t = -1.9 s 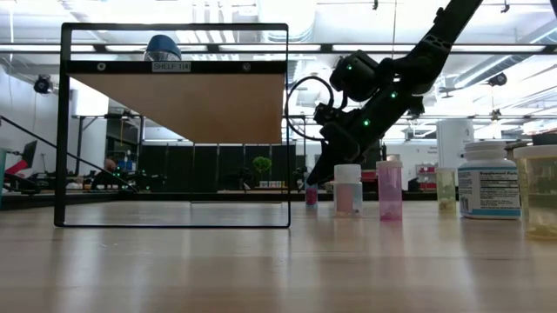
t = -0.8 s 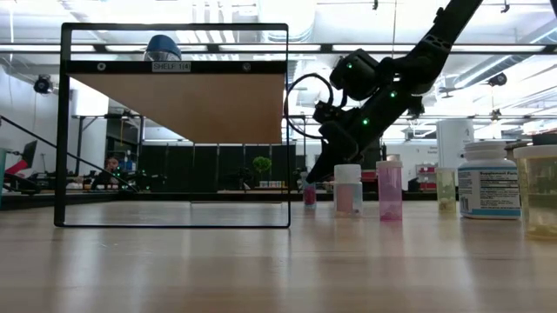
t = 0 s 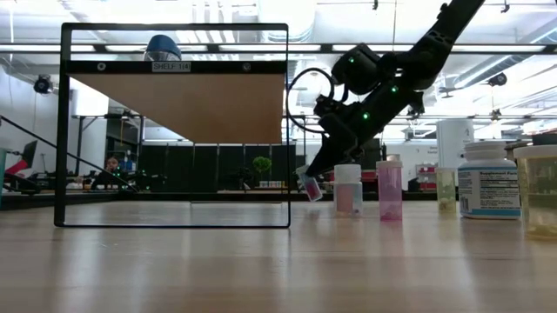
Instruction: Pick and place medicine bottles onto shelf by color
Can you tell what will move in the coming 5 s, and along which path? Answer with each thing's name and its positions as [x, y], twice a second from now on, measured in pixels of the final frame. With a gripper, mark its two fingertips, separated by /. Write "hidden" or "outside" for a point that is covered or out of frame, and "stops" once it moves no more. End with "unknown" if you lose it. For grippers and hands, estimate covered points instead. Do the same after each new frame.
clear bottle with red pills: [309, 183] [325, 185] [327, 189] [319, 195] [312, 195] [312, 179] hidden hidden hidden hidden hidden
robot's right gripper: [309, 172]/[311, 172] [321, 173]/[323, 173] [329, 173]/[330, 174] [320, 185]/[326, 186] [318, 204]/[324, 203] [314, 151]/[317, 153] outside outside outside stops

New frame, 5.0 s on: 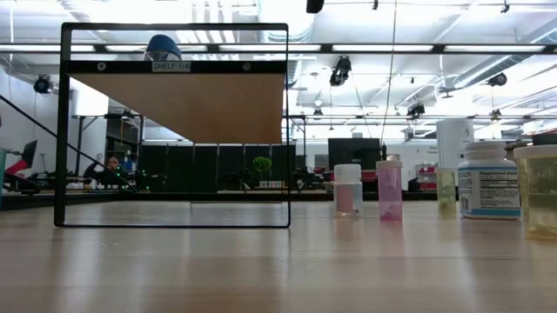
clear bottle with red pills: hidden hidden [193, 4] [222, 42] [236, 46] [239, 35] [219, 32] [206, 40] stops
robot's left gripper: outside outside [208, 7]/outside [237, 40]/[239, 31] [246, 47]/[249, 39] [251, 29]/[254, 19] [228, 24]/[229, 13] [216, 39]/[218, 28] [219, 46]/[224, 30] [209, 22]/outside outside
robot's right gripper: outside outside outside outside outside outside outside outside outside outside/[287, 4] [323, 4]/[340, 31]

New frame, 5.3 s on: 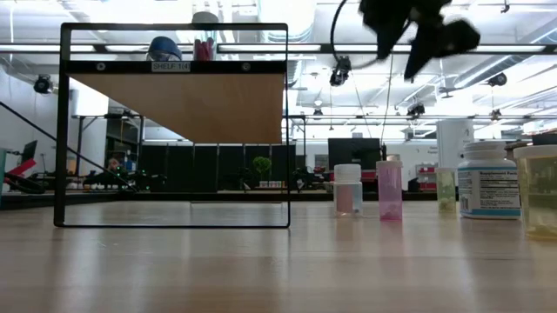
white-capped bottle with pink label: [348, 190] [348, 190] [348, 190] [342, 168] [328, 114] [316, 118] [321, 185] [336, 202] [333, 203] [331, 204] [322, 204]
robot's right gripper: [383, 64]/[406, 80] [347, 144]/[372, 151] [333, 166]/[359, 171] [338, 172]/[353, 175] [361, 126]/[373, 128] [286, 34]/[296, 43] [319, 50]/[324, 53] [333, 82]/[337, 87] [339, 150]/[343, 160] [332, 167]/[333, 178] [333, 188]/[332, 195]

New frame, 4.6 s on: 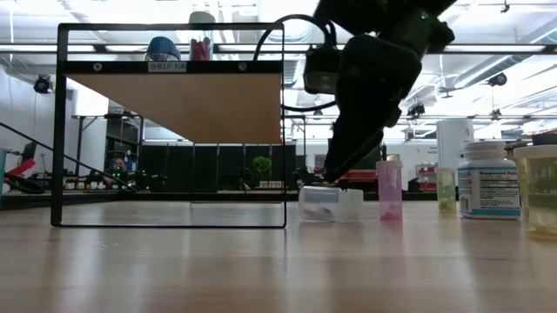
white-capped bottle with pink label: [331, 204] [319, 204] [308, 203] [298, 203] [288, 204] [292, 205] [281, 205] [283, 205] [287, 204] [303, 204] [327, 203]
translucent pink bottle: [390, 188] [390, 188] [390, 188] [390, 188] [390, 188] [388, 188] [417, 197] [425, 202] [430, 206] stops
robot's right gripper: [329, 173]/[328, 182] [338, 199]/[336, 205] [346, 206]/[343, 206] [299, 172]/[308, 178] [299, 185]/[305, 190] [313, 202]/[311, 206] [334, 206]/[331, 204] [282, 154]/[283, 161] [281, 185]/[282, 187] [333, 195]/[332, 194] [321, 167]/[326, 173]

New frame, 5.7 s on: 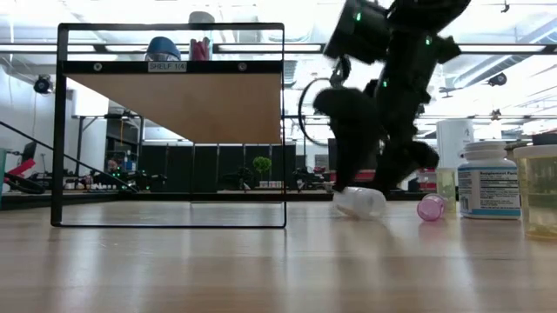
white-capped bottle with pink label: [359, 203] [371, 174] [353, 97] [327, 18] hidden hidden hidden hidden hidden hidden hidden
robot's right gripper: [341, 194]/[369, 205] [365, 216]/[378, 218] [334, 104]/[345, 114] outside outside outside outside outside outside outside outside

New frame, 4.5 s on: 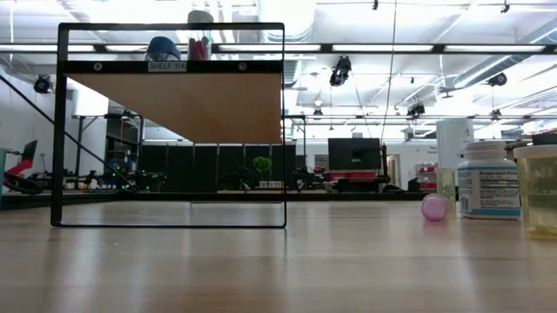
robot's left gripper: outside outside outside outside outside outside outside [171, 48]/[176, 42] [196, 87]/[199, 84] [201, 102]/[204, 99] [202, 105]/[206, 103]

